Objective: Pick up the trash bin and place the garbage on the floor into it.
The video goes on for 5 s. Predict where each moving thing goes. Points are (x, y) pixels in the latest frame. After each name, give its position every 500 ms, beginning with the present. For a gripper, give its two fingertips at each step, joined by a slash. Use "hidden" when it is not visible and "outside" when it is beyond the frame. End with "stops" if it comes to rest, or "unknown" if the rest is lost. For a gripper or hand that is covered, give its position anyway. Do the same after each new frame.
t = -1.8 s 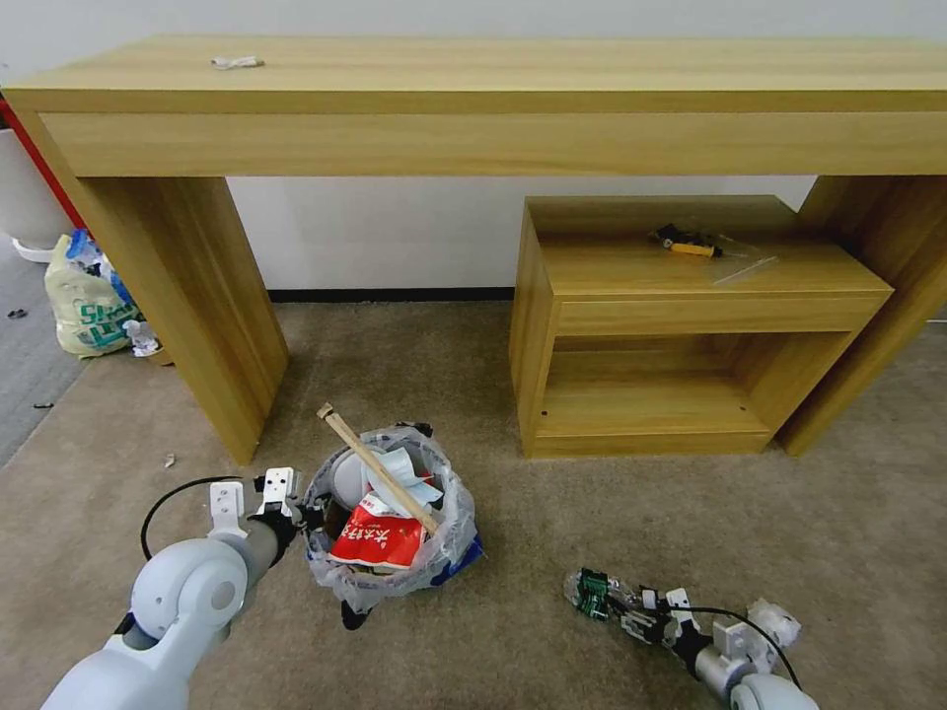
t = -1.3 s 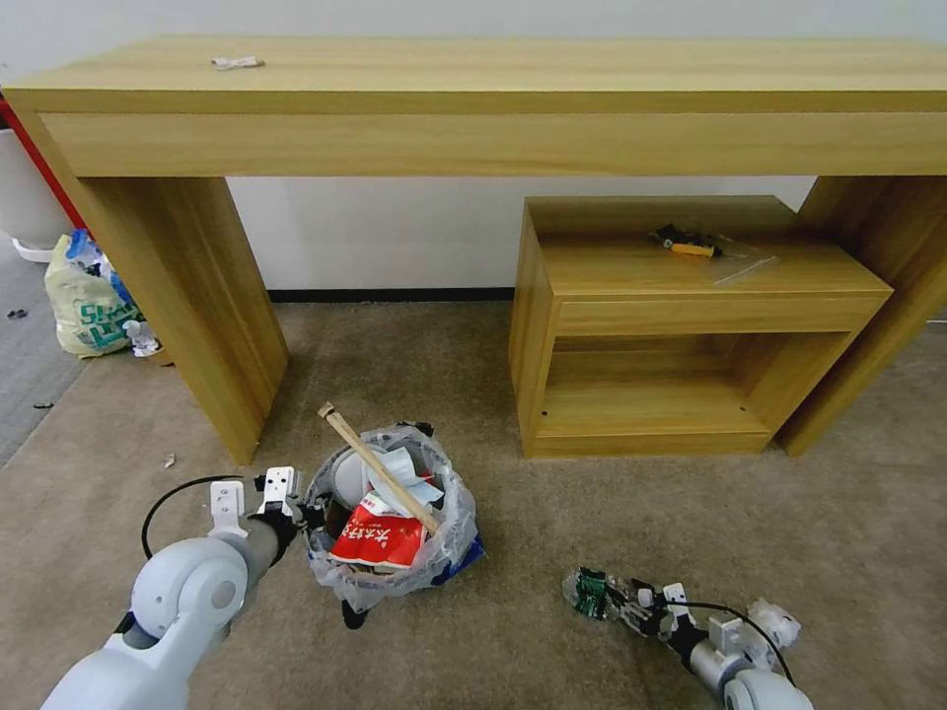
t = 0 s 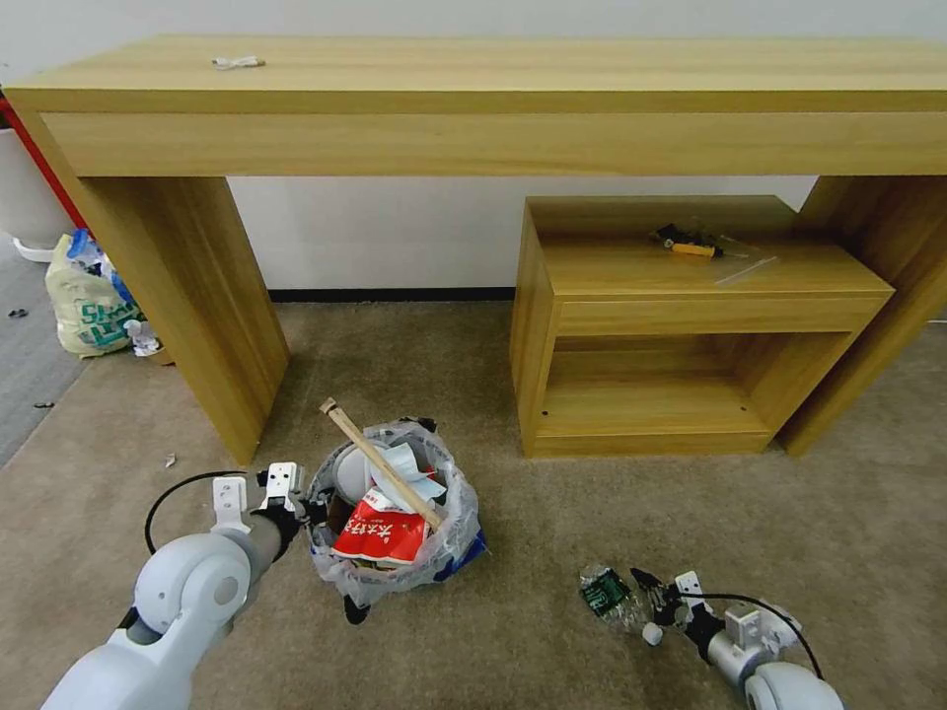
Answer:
robot's right gripper: (635, 572)/(635, 572) (635, 596)/(620, 607) (626, 585)/(592, 610) (616, 587)/(594, 603) (613, 593)/(607, 597) (622, 560)/(621, 561) (625, 566)/(621, 569) (611, 591)/(591, 618) (627, 578)/(592, 611) (624, 580)/(587, 610) (619, 582)/(583, 611)

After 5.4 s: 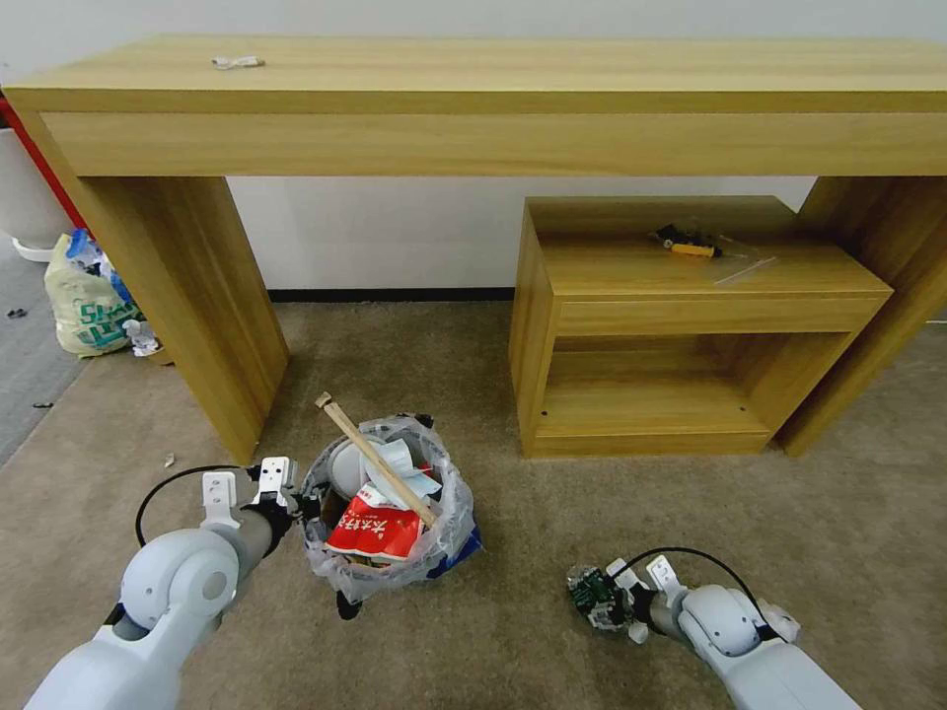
black trash bin with plastic liner: (386, 506) (389, 506) (391, 507) (397, 506) (412, 500) (418, 501) (417, 505) (416, 506) (415, 508) stops
plastic bottle with green label: (602, 601) (604, 568) (606, 536) (595, 491) (515, 413) (410, 427) (397, 455) (401, 459) stops
robot's left gripper: (326, 486)/(326, 486) (330, 486)/(330, 486) (331, 486)/(332, 486) (332, 489)/(332, 489) (351, 482)/(351, 482) (361, 480)/(361, 480) (358, 481)/(358, 481) (358, 480)/(359, 480) (358, 481)/(359, 481) (357, 484)/(357, 484) (351, 485)/(351, 485)
robot's right gripper: (613, 586)/(581, 611) (608, 588)/(588, 605) (606, 578)/(593, 588) (601, 493)/(592, 499) (519, 396)/(510, 403) (399, 412)/(390, 420) (394, 445)/(386, 454) (404, 468)/(396, 479) (421, 448)/(391, 484) (428, 433)/(387, 479) (474, 397)/(428, 441)

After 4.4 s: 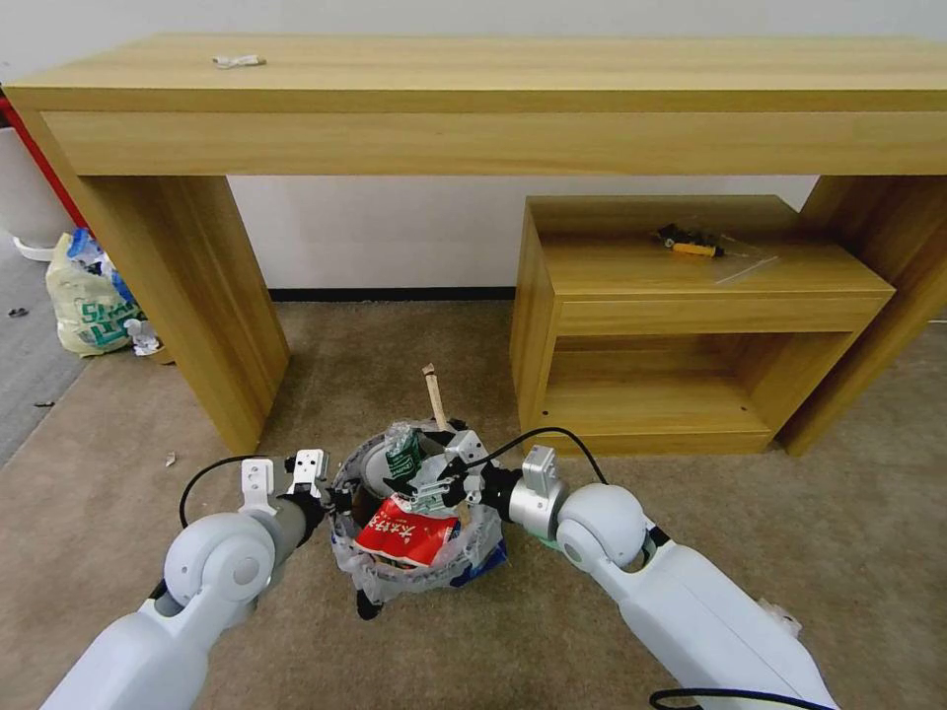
crumpled white plastic bag: (765, 639) (765, 639) (765, 639) (765, 639) (765, 639) (765, 639) (761, 638) (757, 636) (684, 573) (594, 495) (505, 417)
robot's right gripper: (428, 435)/(388, 481) (463, 403)/(418, 446) (532, 383)/(481, 420) (648, 427)/(594, 455) (769, 521)/(714, 544) (817, 615)/(759, 601) (796, 643)/(739, 616) (769, 639)/(732, 619) (763, 591)/(757, 589) (663, 452)/(662, 452) (517, 413)/(516, 413)

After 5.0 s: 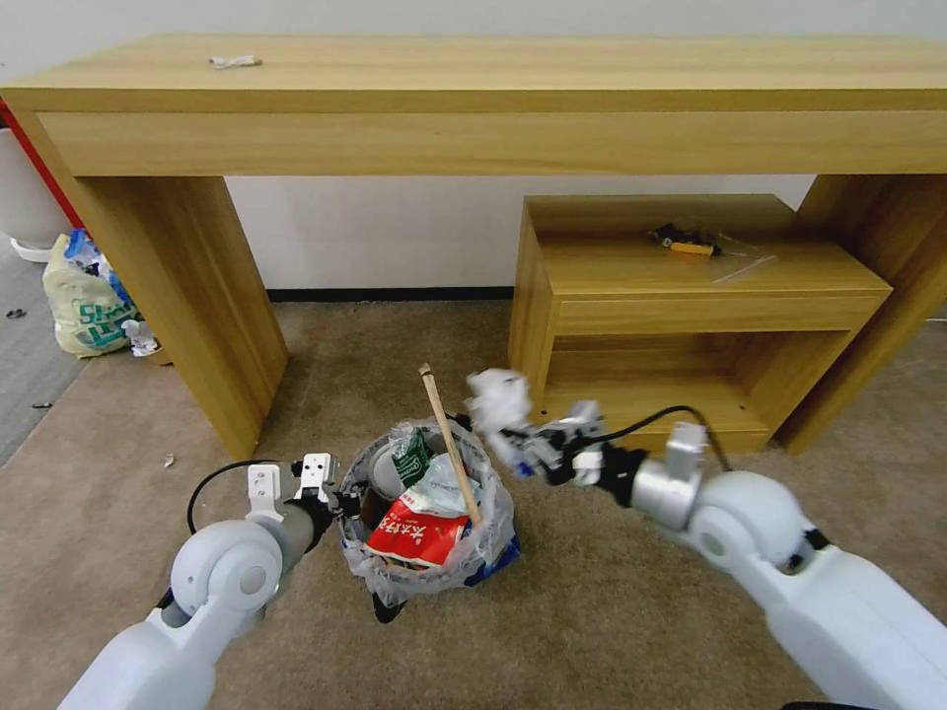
black trash bin with plastic liner: (426, 509) (422, 507) (418, 506) (413, 504) (408, 500) (402, 496) (397, 496) (387, 500) (376, 504) (370, 505) (364, 506)
plastic bottle with green label: (416, 464) (411, 463) (406, 462) (402, 461) (397, 457) (392, 454) (388, 454) (379, 457) (369, 461) (366, 462) (360, 462)
crumpled white plastic bag: (505, 417) (476, 429) (446, 441) (423, 453) (419, 462) (416, 472) (413, 484) (405, 488) (395, 487) (391, 488) (385, 486)
robot's left gripper: (362, 485)/(363, 485) (362, 482)/(363, 482) (358, 476)/(359, 476) (355, 476)/(355, 476) (350, 474)/(350, 474) (343, 471)/(343, 471) (338, 472)/(338, 472) (335, 476)/(335, 476) (318, 478)/(318, 478) (312, 480)/(312, 480) (305, 483)/(305, 483)
robot's right gripper: (517, 413)/(516, 413) (432, 454)/(431, 454) (418, 462)/(413, 467) (429, 449)/(403, 479) (437, 450)/(397, 496) (431, 464)/(387, 500) (426, 440)/(379, 475) (449, 381)/(400, 411) (577, 351)/(519, 376) (710, 415)/(640, 442) (739, 479)/(664, 497)

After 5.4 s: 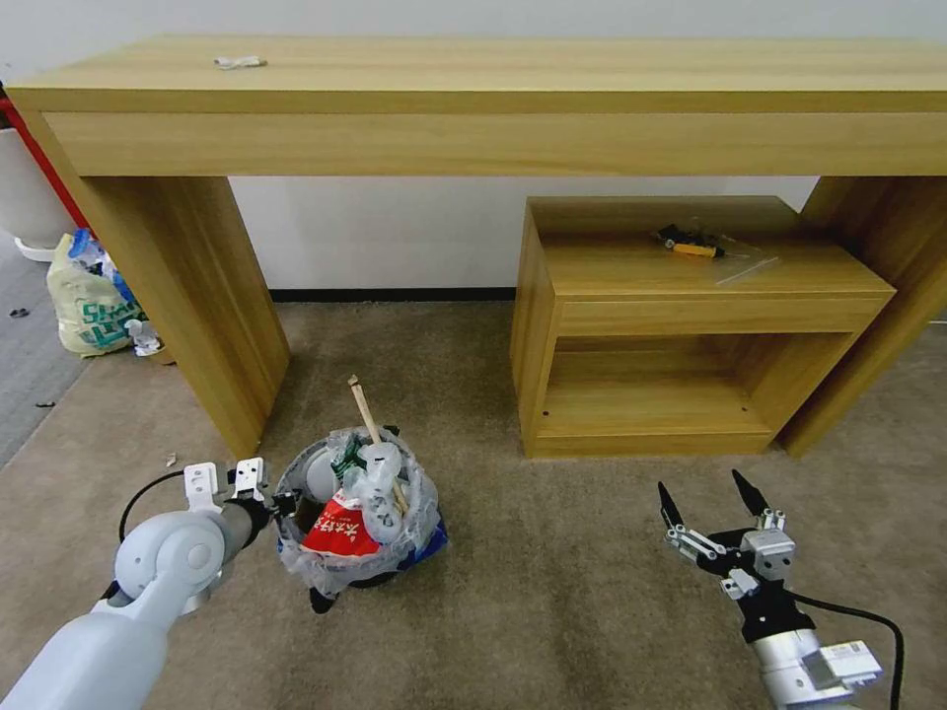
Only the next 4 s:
crumpled white plastic bag: (379, 490) (377, 484) (379, 476) (382, 468) stops
robot's left gripper: (299, 494)/(299, 493) (299, 497)/(299, 497) (295, 498)/(300, 497) (277, 502)/(312, 493) (264, 499)/(317, 485) (251, 484)/(305, 467) (223, 461)/(283, 451) (206, 449)/(277, 441) (179, 502)/(257, 490)
robot's right gripper: (736, 474)/(661, 487) (733, 473)/(659, 484) (729, 471)/(656, 480) (727, 471)/(655, 479) (725, 473)/(654, 480) (724, 467)/(653, 473) (732, 456)/(660, 459) (740, 473)/(659, 477) (756, 512)/(664, 523)

